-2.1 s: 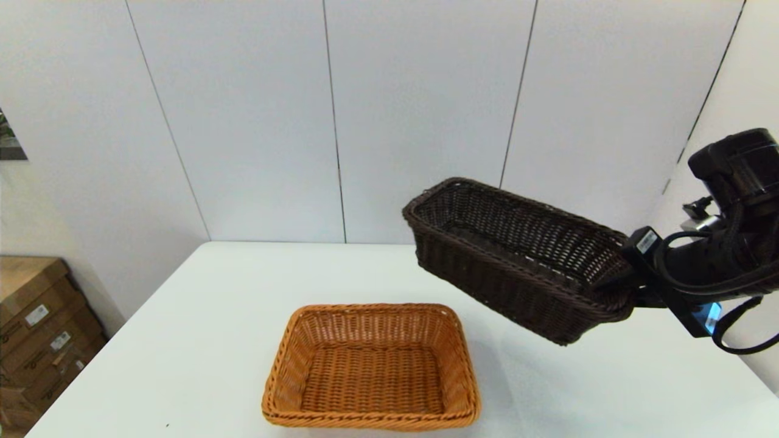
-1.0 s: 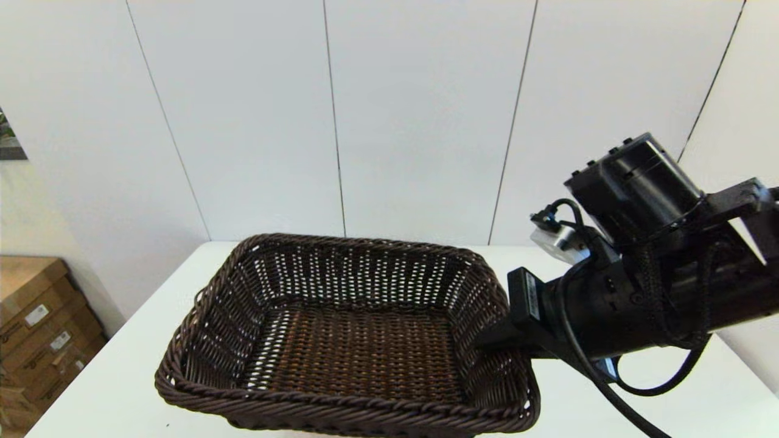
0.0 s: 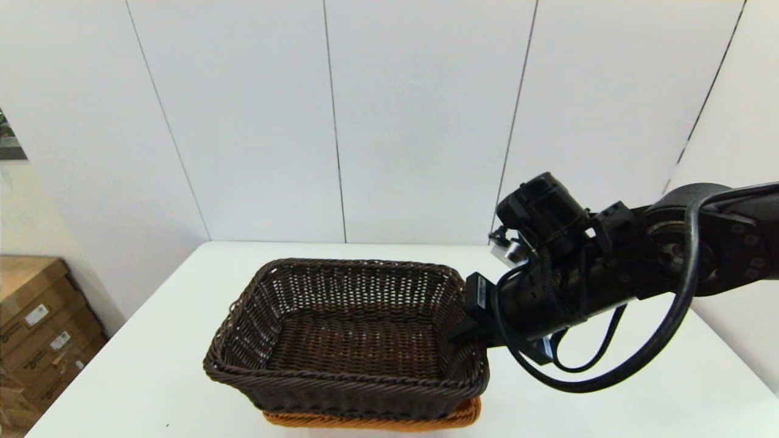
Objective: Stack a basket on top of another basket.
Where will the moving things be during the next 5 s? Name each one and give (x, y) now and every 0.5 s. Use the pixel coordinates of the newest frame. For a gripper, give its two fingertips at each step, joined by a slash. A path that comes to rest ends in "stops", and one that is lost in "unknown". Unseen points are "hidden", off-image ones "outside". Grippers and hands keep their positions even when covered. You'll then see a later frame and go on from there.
dark brown wicker basket: (351, 339) (355, 337) (357, 336) (359, 335) (360, 333) (365, 332) (364, 335) (362, 338) stops

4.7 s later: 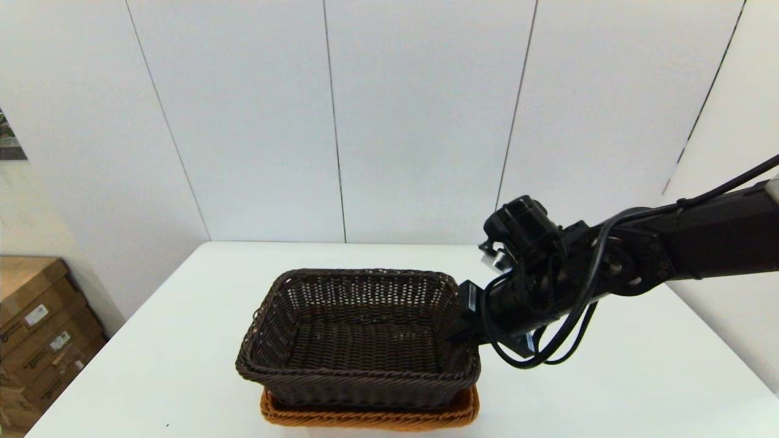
robot's right gripper: (449, 338)/(456, 342) (451, 341)/(457, 344) (453, 342)/(459, 346) (440, 335)/(470, 353) (447, 309)/(490, 330) (502, 259)/(557, 246) (627, 262)/(698, 240) outside outside outside outside

